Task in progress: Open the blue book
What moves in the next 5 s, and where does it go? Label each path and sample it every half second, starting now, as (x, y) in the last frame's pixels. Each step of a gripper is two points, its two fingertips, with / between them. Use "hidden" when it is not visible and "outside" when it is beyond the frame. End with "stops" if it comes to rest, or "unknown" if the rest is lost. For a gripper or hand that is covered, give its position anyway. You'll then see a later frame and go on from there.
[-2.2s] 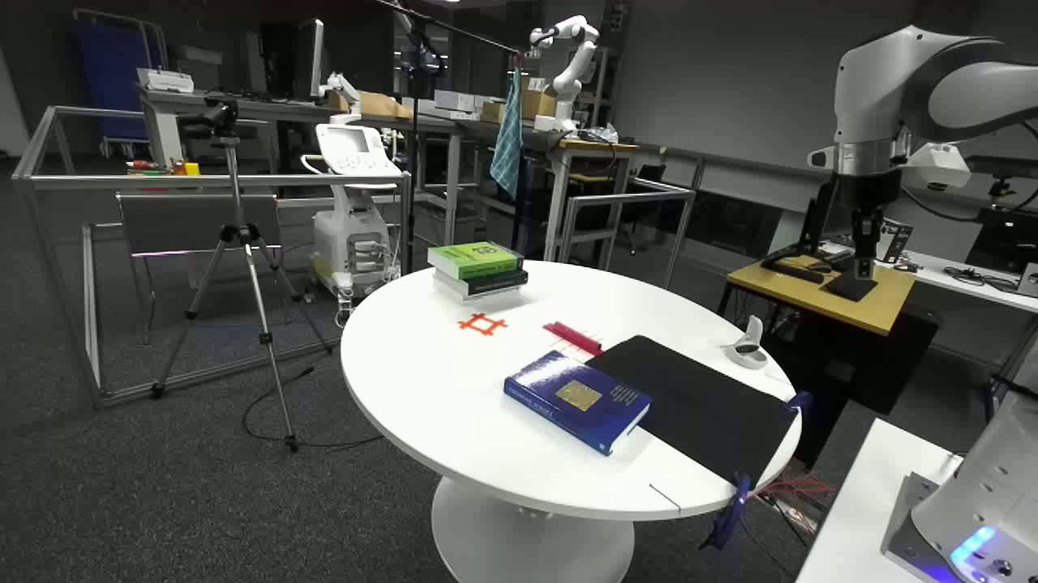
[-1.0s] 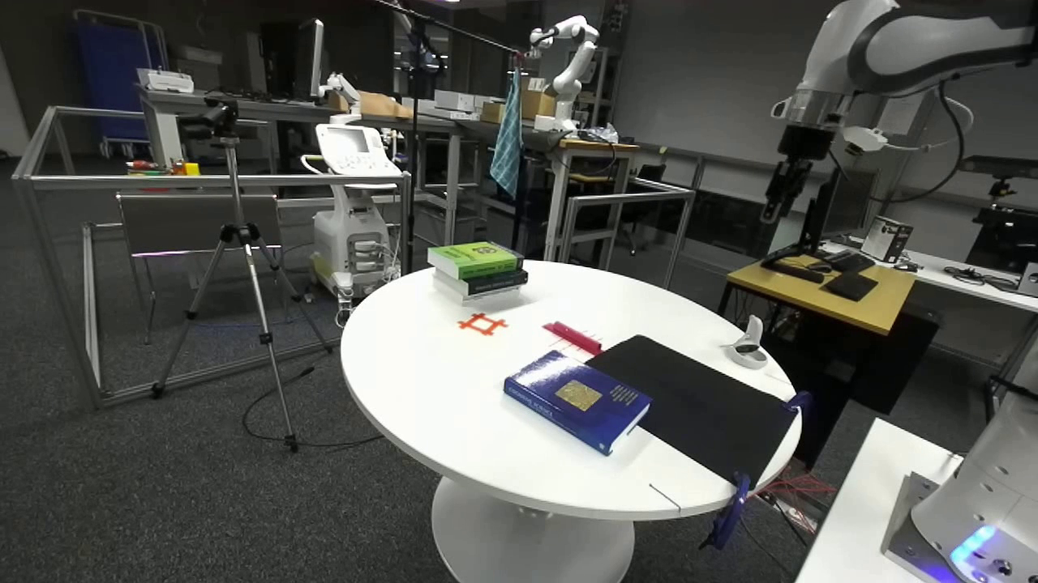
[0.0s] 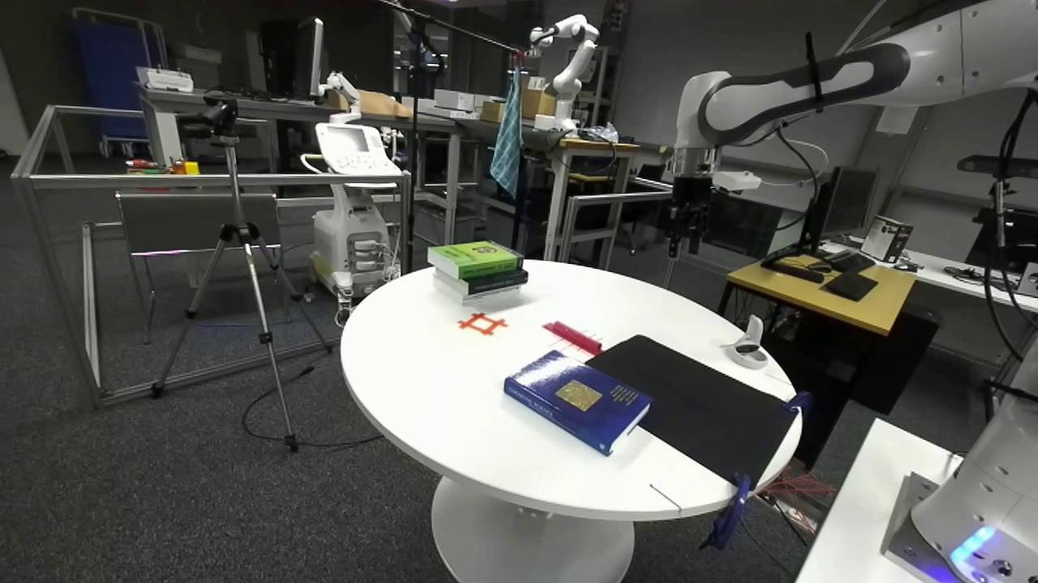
gripper: (692, 255)/(674, 261) (672, 255)/(653, 257) (643, 300)/(624, 301) (641, 328)/(623, 330) (638, 353)/(620, 357) (629, 356)/(613, 358) (626, 355)/(610, 358) (592, 342)/(575, 344) (591, 349)/(575, 352) (596, 362)/(579, 365) (597, 375)/(581, 379)

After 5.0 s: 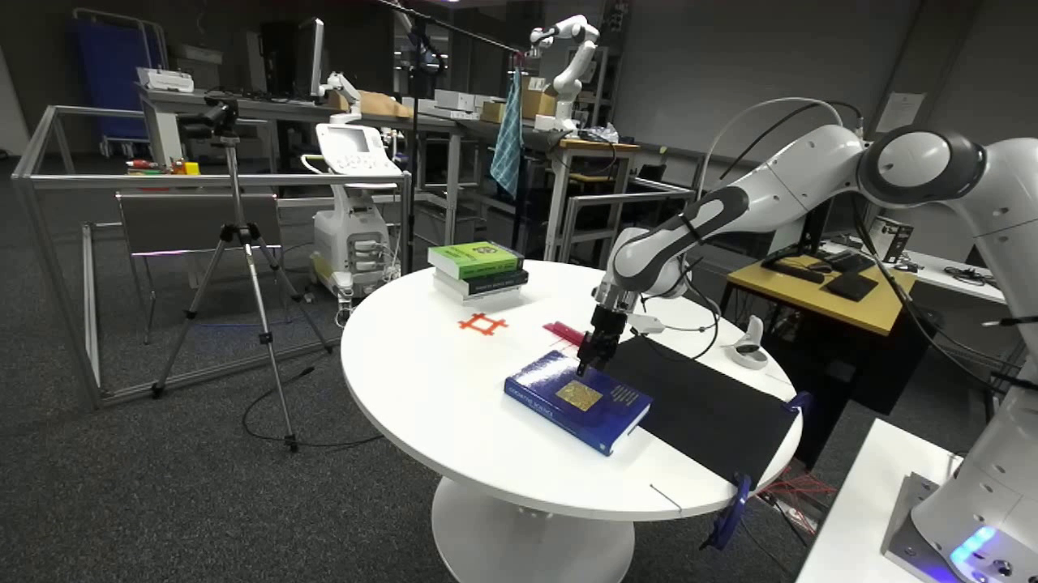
blue hardcover book: (577, 402) (577, 402) (576, 402) (573, 396) (573, 389) (572, 384) (571, 382) (570, 381) (567, 382) stops
gripper: (597, 375)/(581, 379) (596, 378)/(580, 382) (593, 377)/(579, 381) (587, 366)/(574, 371) (580, 342)/(569, 348) (577, 331)/(568, 339) (580, 342)/(571, 350) (578, 356)/(571, 367) (575, 363)/(571, 379) (581, 371)/(581, 392) (584, 374)/(588, 400)

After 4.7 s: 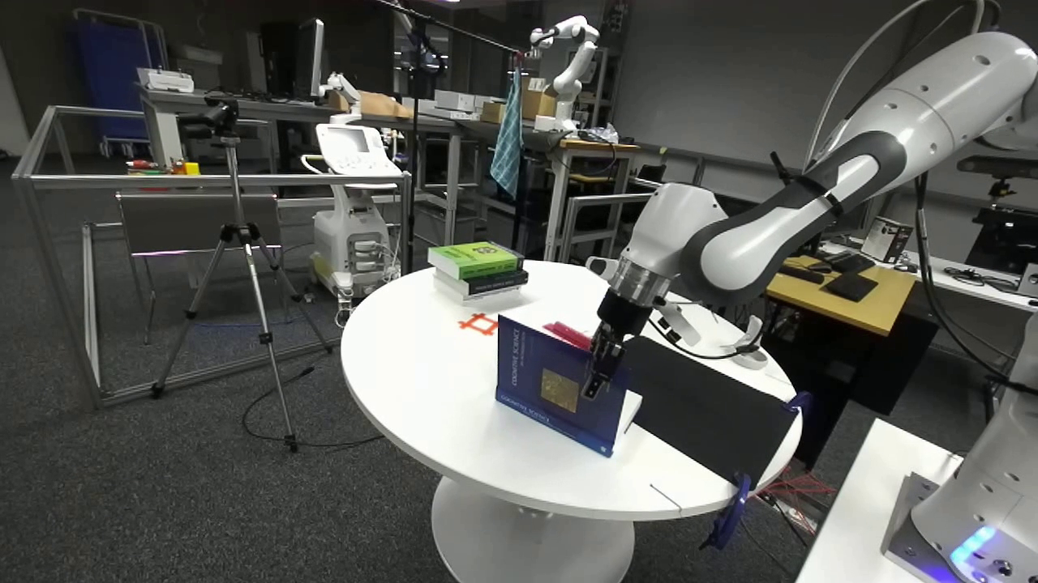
blue hardcover book: (564, 385) (563, 390) (562, 394) (561, 399) (559, 404) (557, 408) (552, 416) (546, 423) (543, 430) stops
gripper: (584, 373)/(586, 397) (582, 376)/(587, 404) (582, 388)/(589, 421) (581, 406)/(589, 446) (573, 416)/(582, 460) (563, 423)/(571, 468) (554, 436)/(560, 482) (551, 451)/(558, 499) (553, 463)/(561, 512) (554, 472)/(562, 522) (556, 473)/(563, 522)

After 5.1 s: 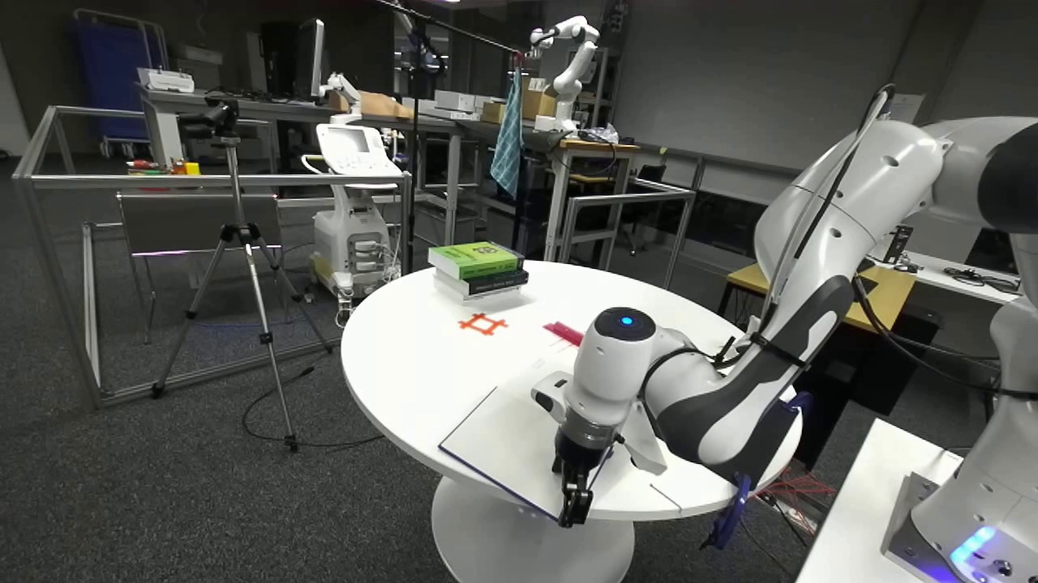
gripper: (556, 472)/(563, 522) (552, 469)/(559, 519) (542, 449)/(542, 500) (543, 426)/(532, 475) (554, 386)/(538, 430) (578, 345)/(560, 381) (607, 321)/(590, 350) (626, 304)/(613, 328) (644, 294)/(635, 314) (667, 284)/(663, 305) (684, 278)/(684, 300)

